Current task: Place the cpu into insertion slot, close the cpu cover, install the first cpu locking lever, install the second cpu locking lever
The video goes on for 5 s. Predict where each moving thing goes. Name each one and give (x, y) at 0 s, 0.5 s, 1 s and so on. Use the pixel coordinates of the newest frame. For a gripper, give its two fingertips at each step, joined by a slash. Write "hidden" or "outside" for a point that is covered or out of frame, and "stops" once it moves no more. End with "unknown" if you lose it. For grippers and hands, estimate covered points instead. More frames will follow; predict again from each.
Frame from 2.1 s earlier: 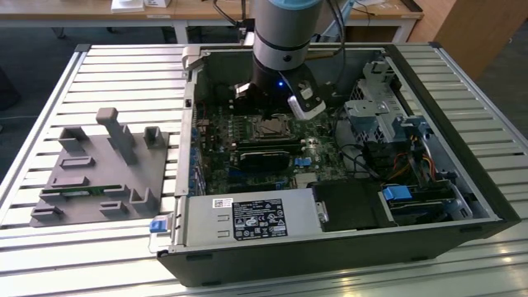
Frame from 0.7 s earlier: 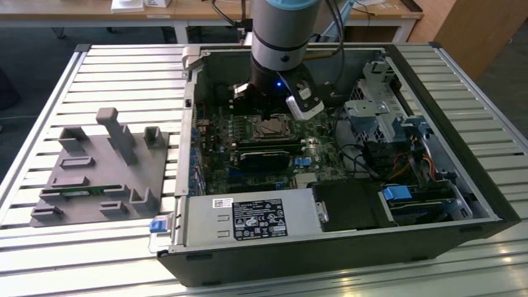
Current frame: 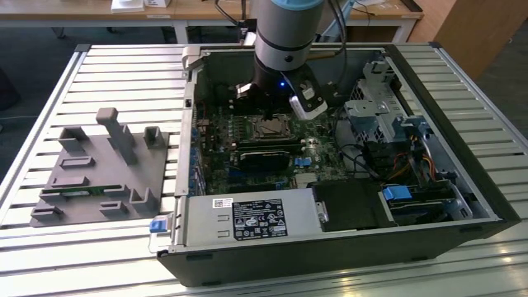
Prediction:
gripper: (267, 121)/(267, 121) (267, 124)/(267, 124) (268, 125)/(268, 125) (270, 127)/(270, 127) (270, 129)/(270, 129) (270, 130)/(270, 130) (270, 131)/(269, 132) (266, 133)/(266, 133) stops

